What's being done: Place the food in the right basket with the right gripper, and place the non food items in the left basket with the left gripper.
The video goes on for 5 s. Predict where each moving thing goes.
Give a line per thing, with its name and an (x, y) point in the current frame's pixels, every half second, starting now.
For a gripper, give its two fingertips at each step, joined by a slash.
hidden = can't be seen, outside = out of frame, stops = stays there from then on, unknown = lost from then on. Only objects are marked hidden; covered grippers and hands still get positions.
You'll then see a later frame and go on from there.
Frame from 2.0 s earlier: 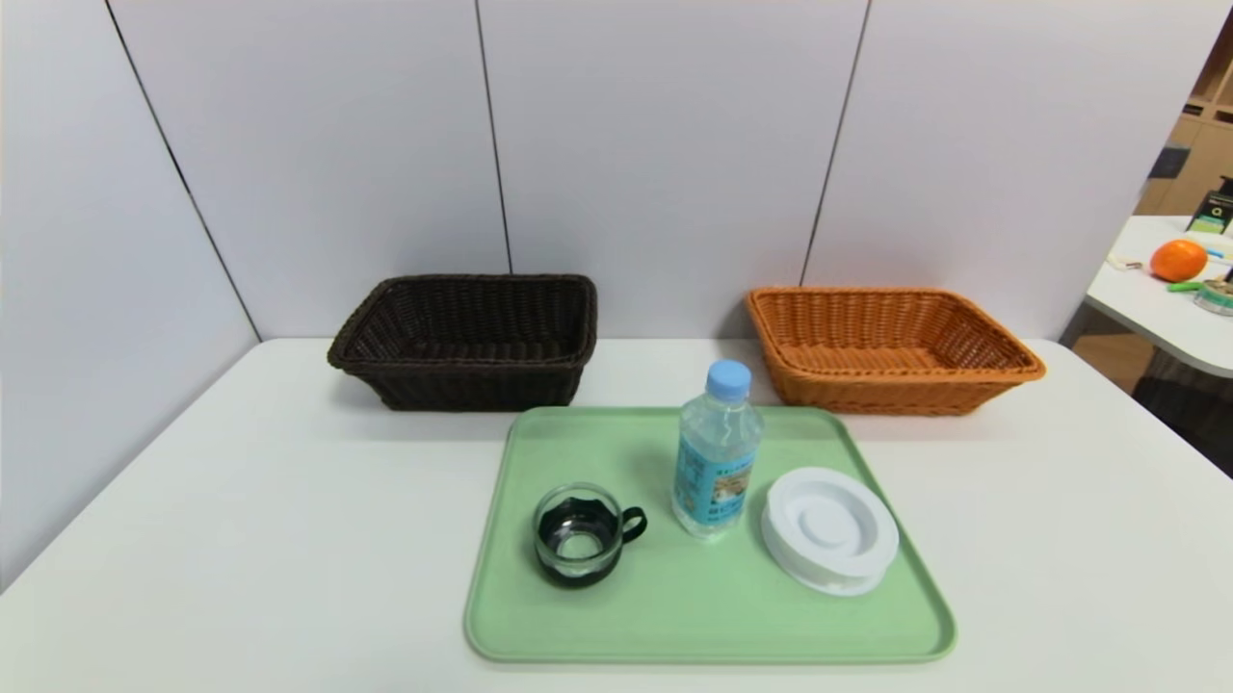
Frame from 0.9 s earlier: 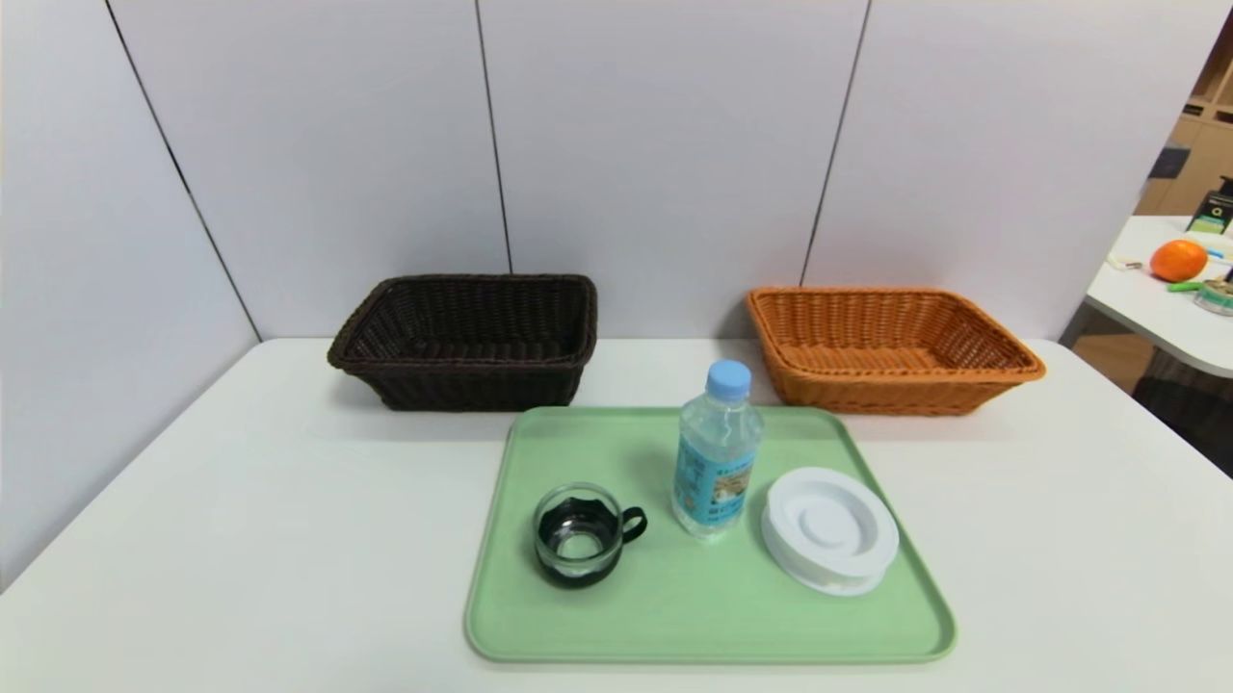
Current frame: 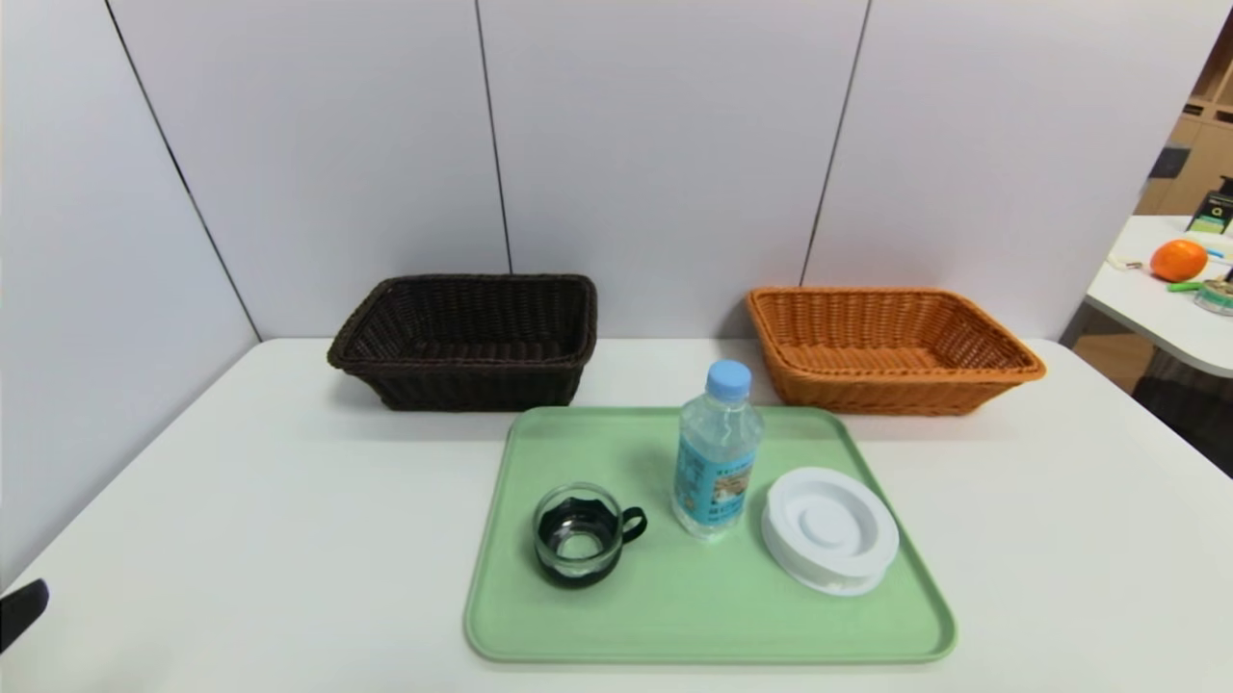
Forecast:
robot's left gripper: outside/(30, 589) (52, 431)/(171, 456) (262, 449)/(350, 504) (366, 439)/(460, 477) (430, 458)/(536, 478) (448, 477)/(553, 489) (463, 500)/(568, 512) (466, 510)/(567, 526) (471, 512)/(566, 526) (522, 517)/(533, 519) (533, 505)/(538, 506)
robot's right gripper: outside (1188, 562)/outside (1103, 541)/(1191, 496) (1052, 522)/(1132, 477) (1028, 519)/(1109, 478) (1026, 524)/(1107, 485) (1030, 525)/(1112, 488) (1035, 535)/(1118, 499) (1040, 539)/(1124, 502) (1045, 538)/(1129, 501) (1049, 539)/(1134, 502)

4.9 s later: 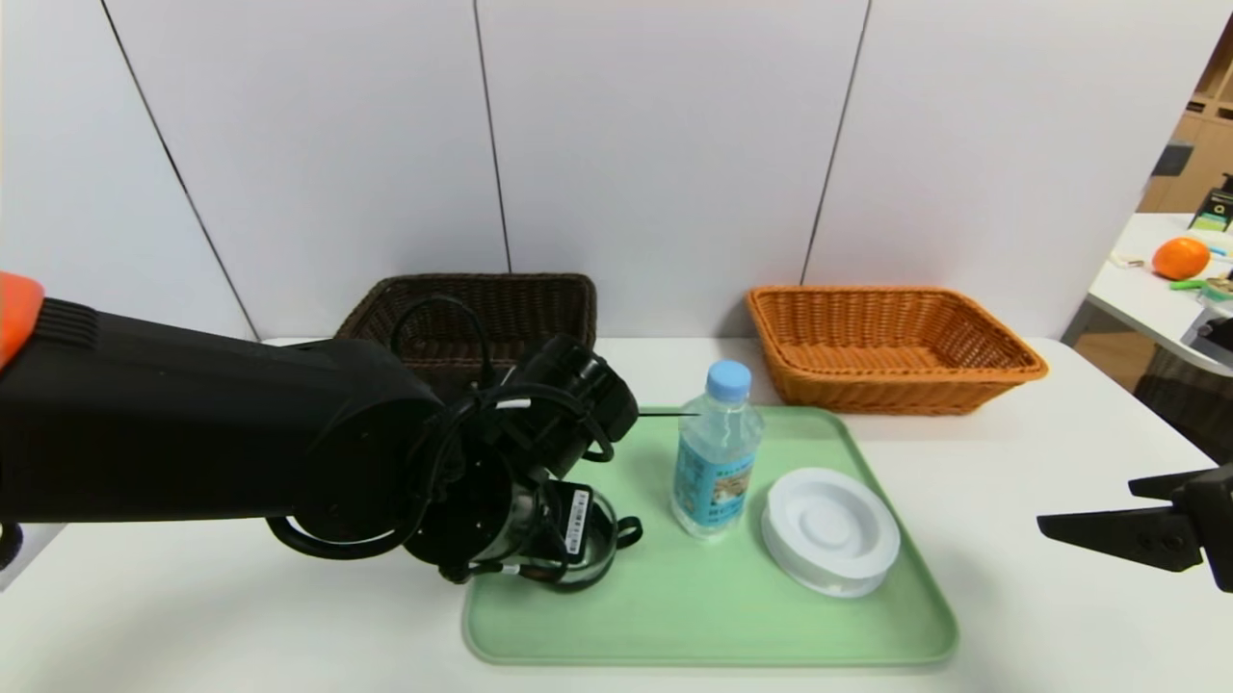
glass cup with black handle: (576, 537) (562, 468) (504, 356) (481, 318) (482, 331) (483, 344) stops
robot's left gripper: (534, 515)/(539, 516) (515, 447)/(520, 448) (450, 335)/(455, 335) (445, 281)/(449, 281) (452, 305)/(455, 304) (444, 330)/(470, 327) (422, 313)/(480, 306) (386, 319)/(476, 317) (382, 463)/(489, 506) (400, 514)/(484, 609) (392, 519)/(477, 616)
robot's right gripper: (1048, 538)/(1133, 500) (1059, 534)/(1147, 501) (1064, 537)/(1152, 503) (1072, 545)/(1162, 511) (1089, 555)/(1182, 520) (1095, 560)/(1187, 524) (1095, 554)/(1188, 522) (1082, 531)/(1174, 498) (1039, 523)/(1109, 472) (945, 551)/(992, 468) (826, 502)/(885, 432)

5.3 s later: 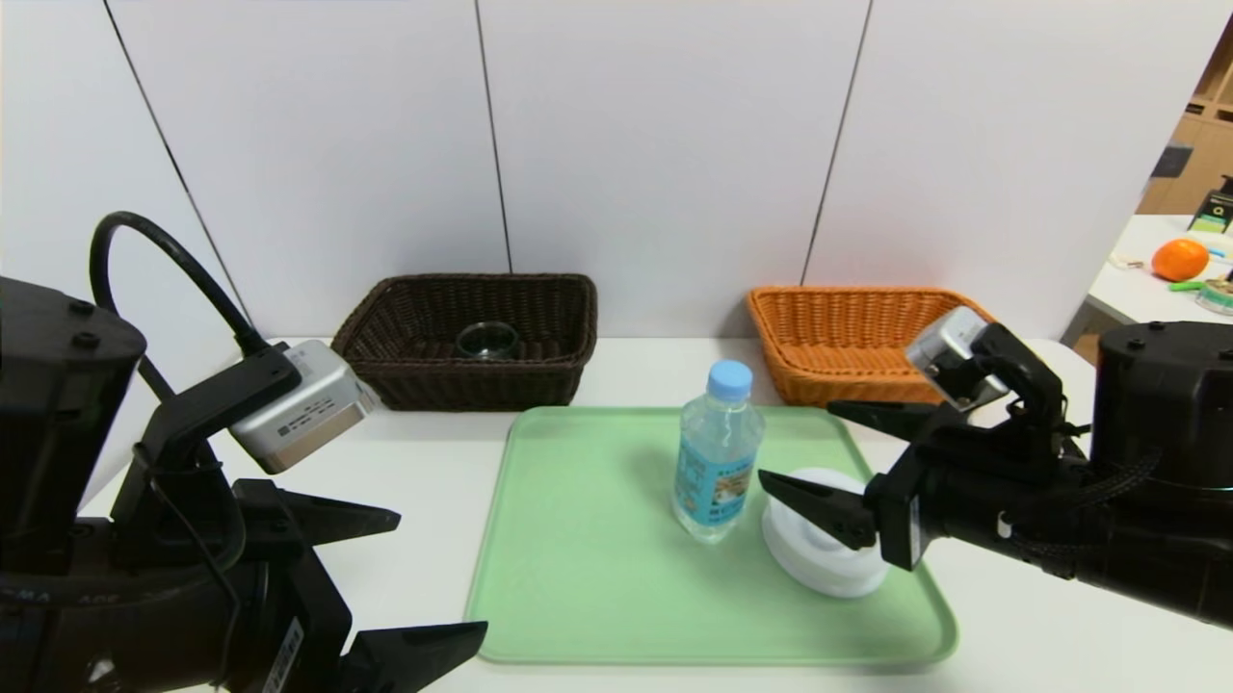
water bottle with blue cap: (717, 456) (717, 456) (717, 456) (717, 456) (719, 442) (724, 407) (729, 371) (784, 271) (856, 221) (910, 240) (904, 285)
robot's right gripper: (769, 489)/(834, 421) (708, 496)/(779, 430) (683, 478)/(761, 428) (668, 464)/(752, 425) (677, 463)/(746, 431) (691, 445)/(731, 427) (696, 387)/(737, 373) (757, 254)/(800, 248) (842, 196)/(885, 193) (891, 236)/(932, 235) (884, 278)/(922, 277)

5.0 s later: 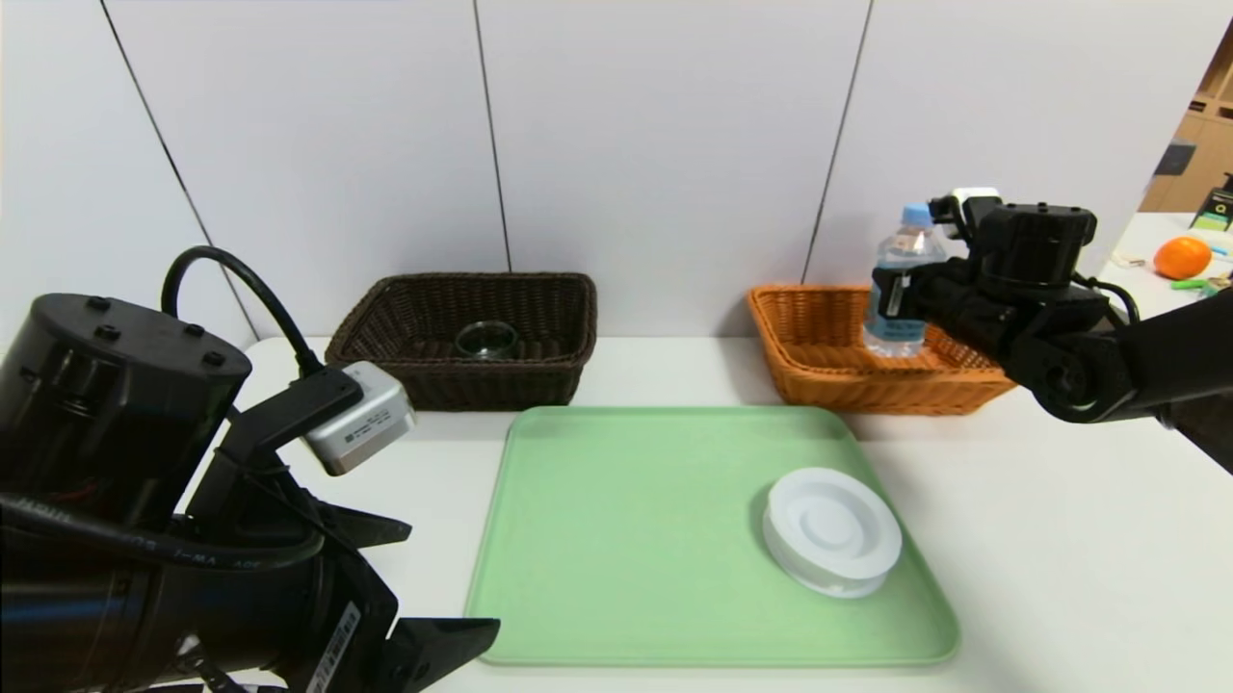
water bottle with blue cap: (904, 285) (892, 291) (888, 300) (881, 301) stops
robot's left gripper: (406, 530)/(492, 614) (416, 536)/(501, 619) (421, 538)/(506, 619) (422, 539)/(507, 620) (423, 540)/(509, 621) (422, 534)/(508, 615) (406, 518)/(493, 602) (400, 497)/(487, 583) (391, 519)/(477, 606) (419, 489)/(507, 570) (594, 422)/(691, 502)
robot's right gripper: (884, 278)/(922, 277) (877, 285)/(913, 284) (872, 293)/(908, 292) (870, 295)/(906, 294) (855, 299)/(916, 297) (869, 270)/(943, 269) (927, 238)/(1021, 236) (1003, 322)/(1119, 316) (1079, 410)/(1208, 399) (1098, 461)/(1228, 447) (1093, 492)/(1221, 477)

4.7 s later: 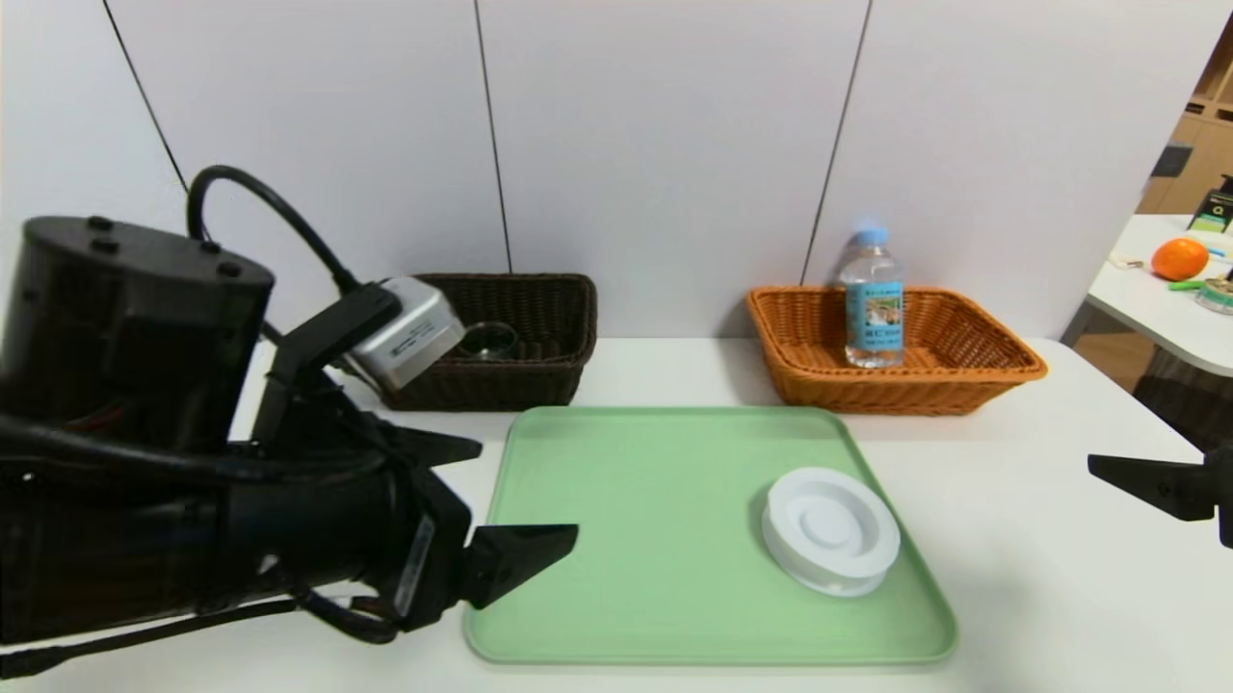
robot's left gripper: (476, 452)/(568, 526) (642, 423)/(733, 513) (721, 431)/(780, 546) (787, 451)/(827, 577) (755, 436)/(824, 530) (720, 438)/(802, 509) (727, 436)/(815, 498) (721, 442)/(807, 500) (715, 441)/(800, 496) (703, 441)/(787, 493) (701, 443)/(788, 492)
robot's right gripper: (1096, 475)/(1225, 461) (1092, 499)/(1219, 483) (1088, 515)/(1215, 503) (1090, 538)/(1217, 531) (1093, 544)/(1221, 538) (1097, 560)/(1225, 553) stops

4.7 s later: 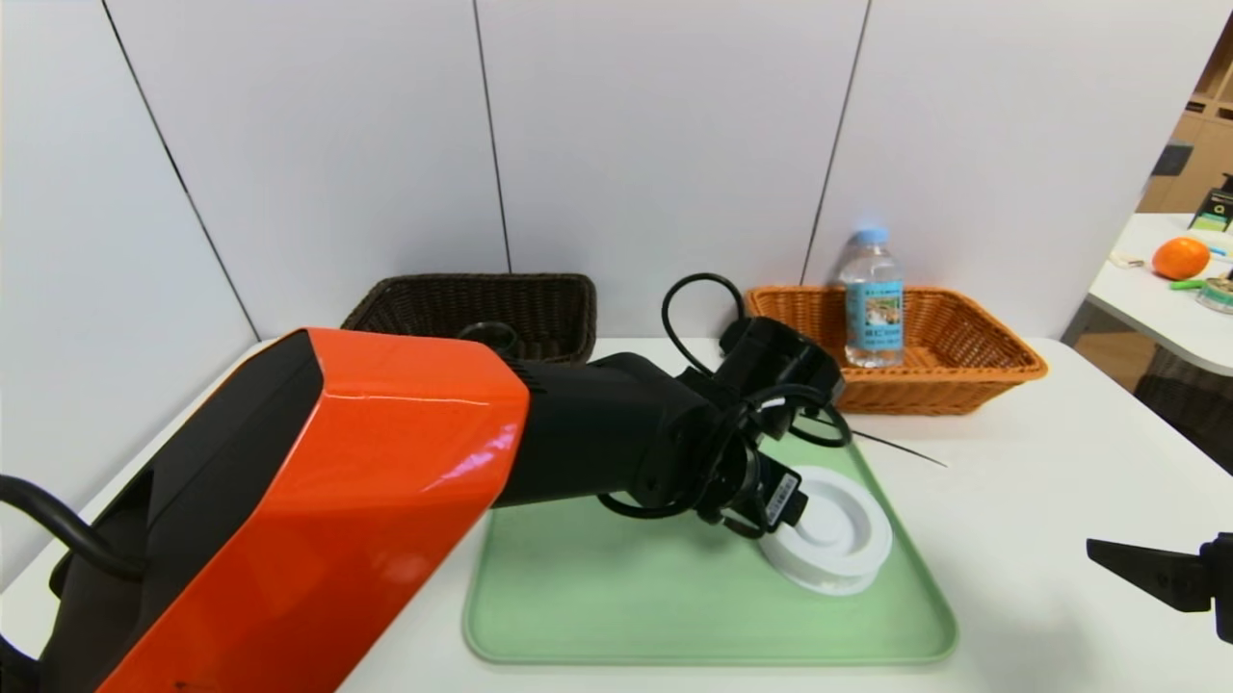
round white lid: (823, 529) (822, 529) (821, 529) (811, 523) (786, 507) (783, 484) (754, 408) (628, 302) (522, 275) (498, 283) (504, 303)
robot's left gripper: (699, 444)/(784, 495) (701, 446)/(788, 495) (700, 453)/(786, 500) (715, 458)/(775, 490) (744, 473)/(749, 476) (745, 450)/(750, 452) (711, 381)/(717, 383) (586, 280)/(591, 281) (468, 247)/(473, 247) (455, 277)/(459, 277) (469, 294)/(473, 294)

